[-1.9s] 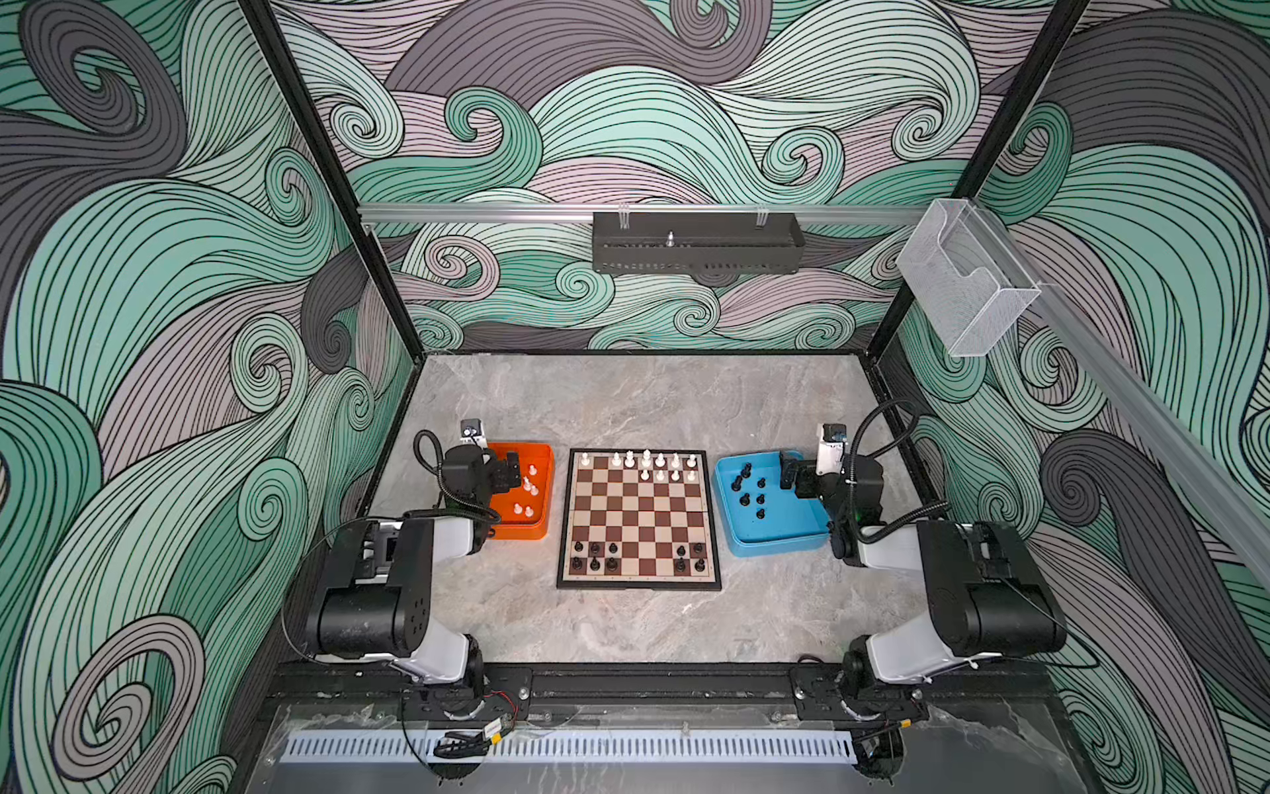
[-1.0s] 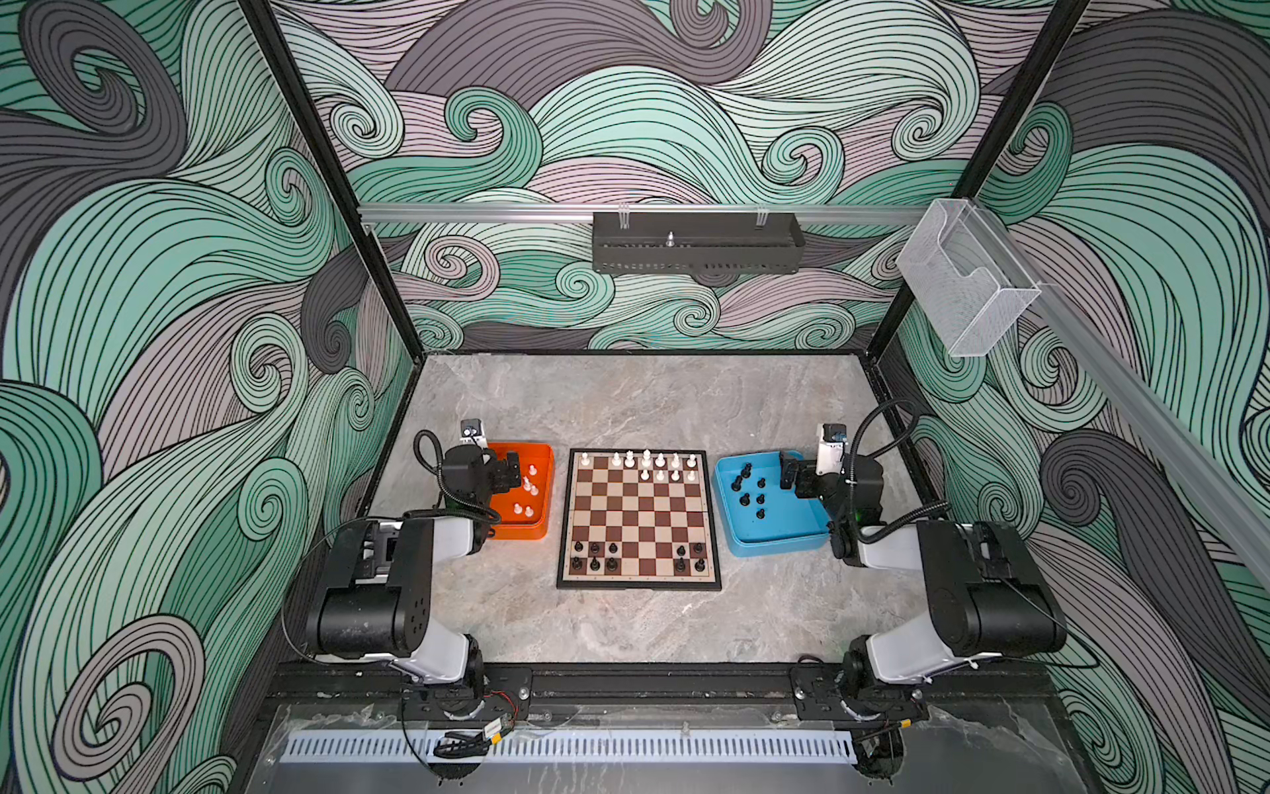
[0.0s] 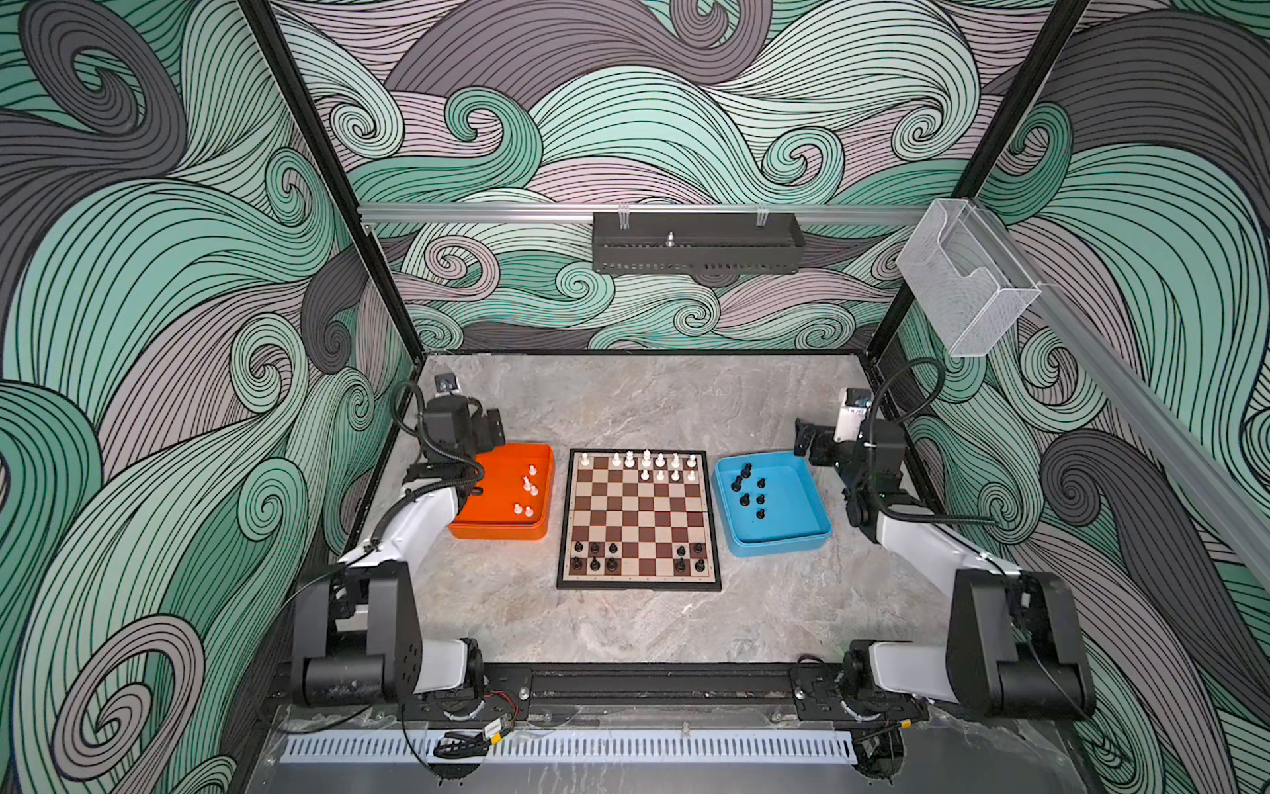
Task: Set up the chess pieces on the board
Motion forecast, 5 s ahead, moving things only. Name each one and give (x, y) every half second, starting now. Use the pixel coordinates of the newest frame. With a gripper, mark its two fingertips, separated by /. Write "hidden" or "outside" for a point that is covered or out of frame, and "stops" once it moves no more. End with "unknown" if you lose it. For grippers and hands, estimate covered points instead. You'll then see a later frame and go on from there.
robot's left gripper: (441, 426)/(490, 416) (464, 389)/(514, 387) (527, 389)/(568, 389) (536, 400)/(577, 399) stops
robot's right gripper: (796, 422)/(845, 425) (793, 376)/(843, 385) (752, 447)/(797, 448) (746, 478)/(773, 476) (744, 490)/(763, 488) (742, 495)/(757, 493) stops

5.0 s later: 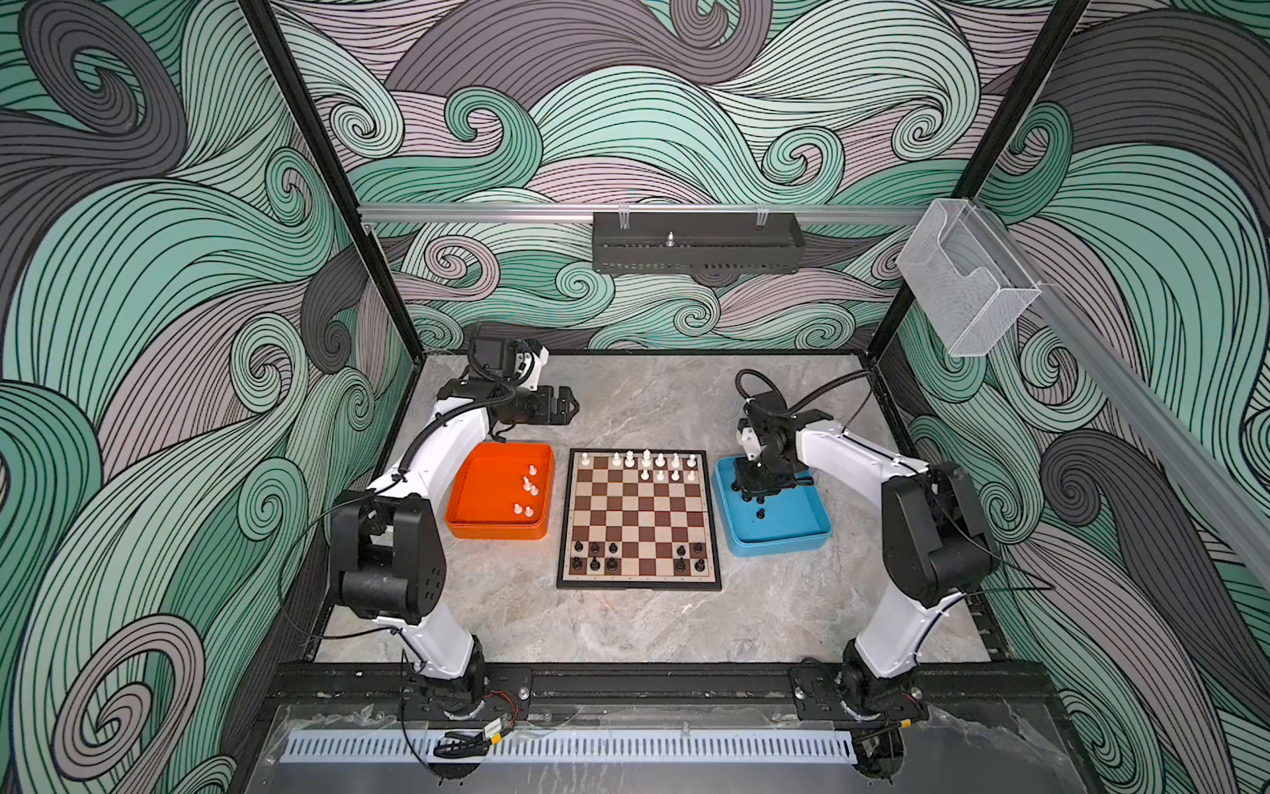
black chess bishop: (746, 494) hidden hidden hidden hidden hidden hidden hidden hidden hidden (663, 566)
robot's left gripper: (538, 408)/(578, 408) (538, 407)/(578, 408) (524, 406)/(565, 404) (512, 406)/(553, 401) stops
robot's right gripper: (744, 493)/(749, 492) (716, 480)/(721, 479) (670, 531)/(675, 528) (661, 548)/(666, 545) (657, 555)/(662, 551) (661, 560)/(666, 557) (661, 562)/(666, 559) (660, 563)/(665, 559) (659, 566)/(667, 561) (659, 563)/(671, 555) (664, 513)/(693, 501)

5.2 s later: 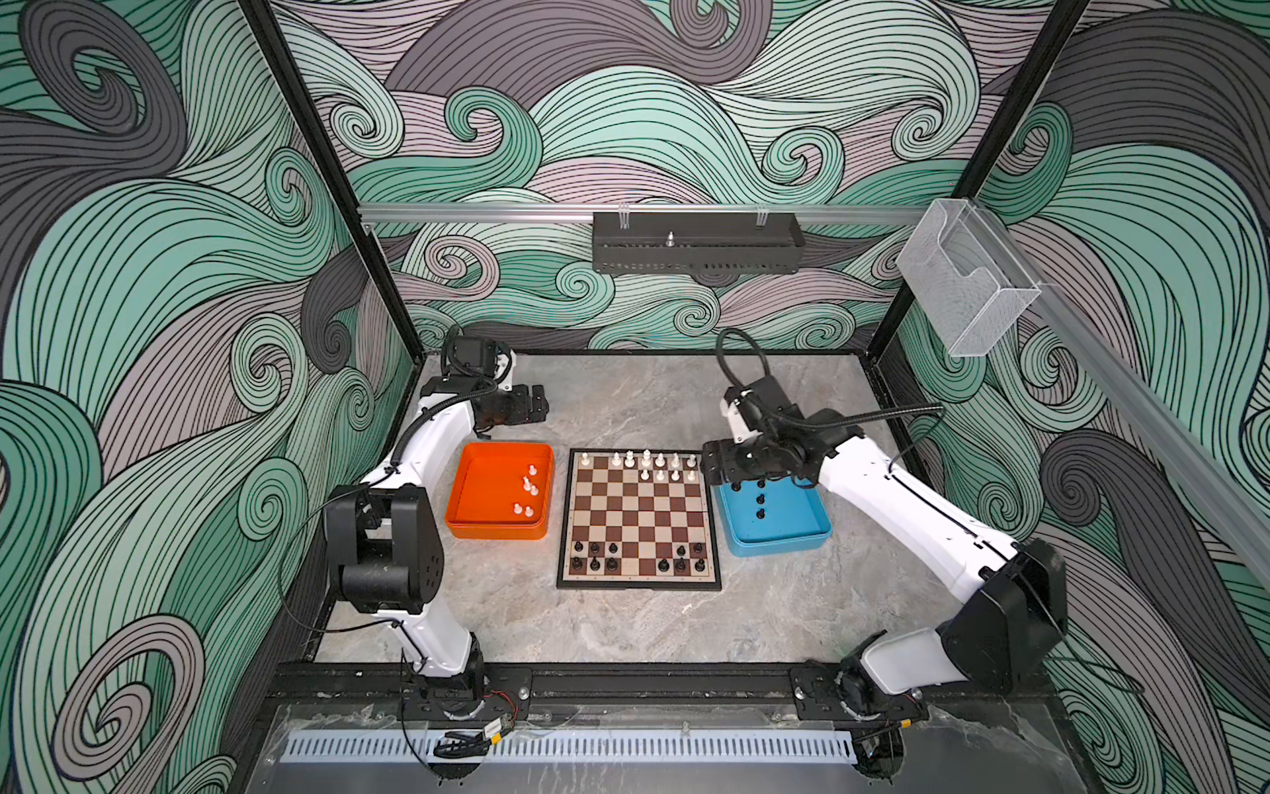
robot's left gripper: (506, 413)/(549, 408) (575, 424)/(617, 431) (601, 431)/(639, 440) (603, 433)/(640, 441) (603, 433)/(640, 442) (603, 433)/(640, 442) (603, 433)/(640, 442) (589, 425)/(626, 431) (518, 410)/(556, 402) stops
robot's right gripper: (700, 470)/(743, 464) (760, 484)/(800, 486) (760, 491)/(781, 492) (757, 493)/(770, 494) (757, 495)/(767, 495) (757, 494)/(766, 495) (758, 495)/(764, 496) (753, 479)/(759, 479) (689, 498)/(695, 496) (660, 528)/(666, 526) (661, 540)/(667, 538)

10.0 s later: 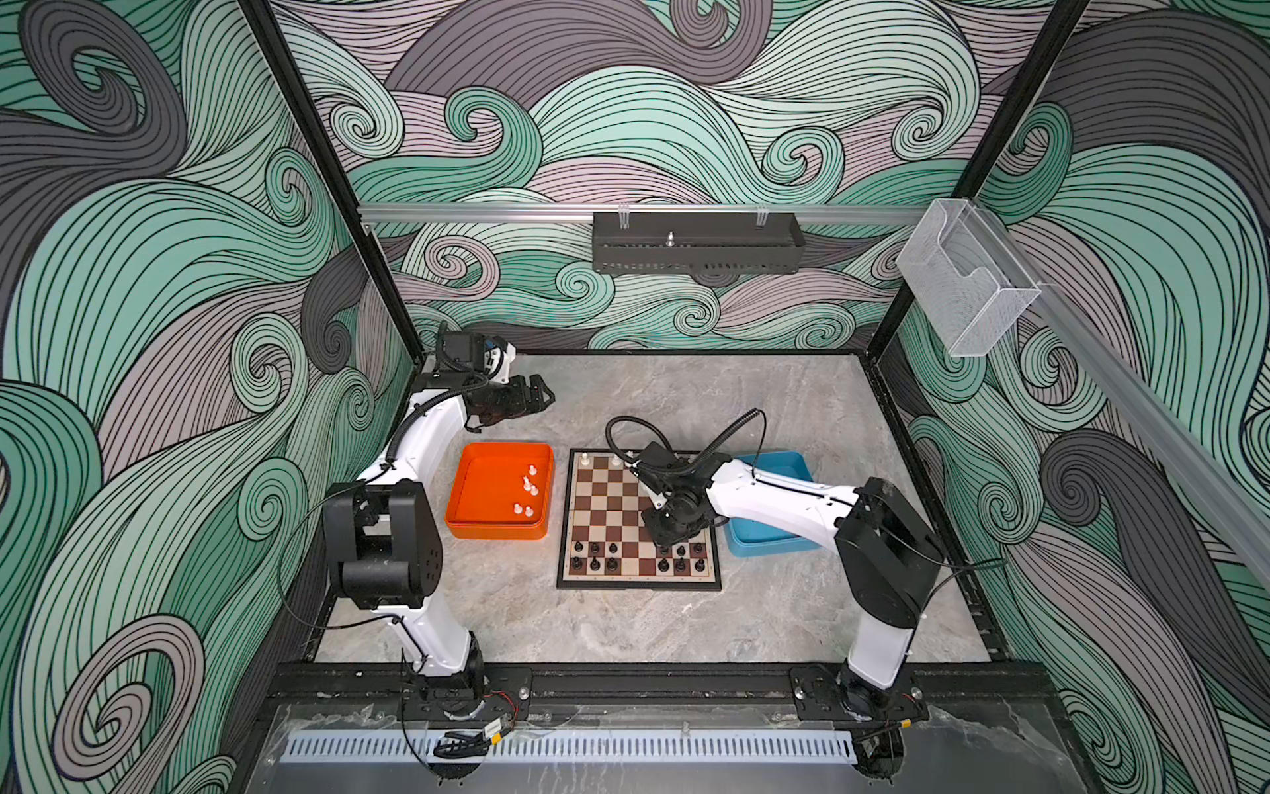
robot's left gripper: (517, 408)/(553, 397) (526, 409)/(564, 401) (623, 447)/(661, 456) (632, 455)/(670, 466) (632, 456)/(670, 467) (632, 457)/(670, 468) (632, 458)/(670, 469) (632, 458)/(670, 469) (621, 450)/(661, 461) (555, 426)/(595, 424) (508, 420)/(545, 407)
robot's right gripper: (655, 540)/(670, 534) (680, 478)/(714, 473) (742, 470)/(789, 474) (762, 496)/(783, 497) (757, 503)/(774, 504) (755, 510)/(770, 511) (756, 511)/(767, 512) (758, 514)/(764, 514) (754, 492)/(759, 493) (698, 486)/(703, 485) (643, 537)/(647, 535)

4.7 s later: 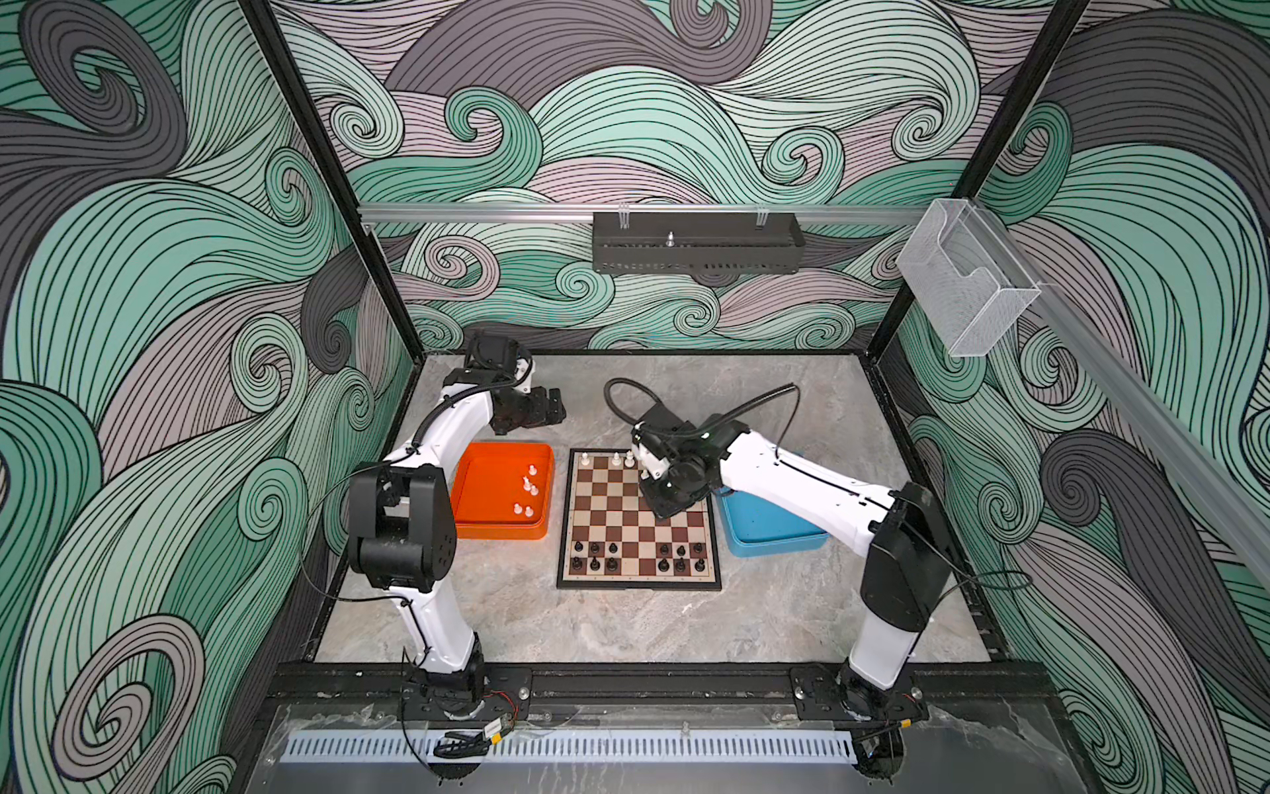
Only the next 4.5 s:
robot's left gripper: (527, 421)/(566, 414) (501, 421)/(538, 405) stops
robot's right gripper: (658, 507)/(663, 505) (642, 544)/(646, 541) stops

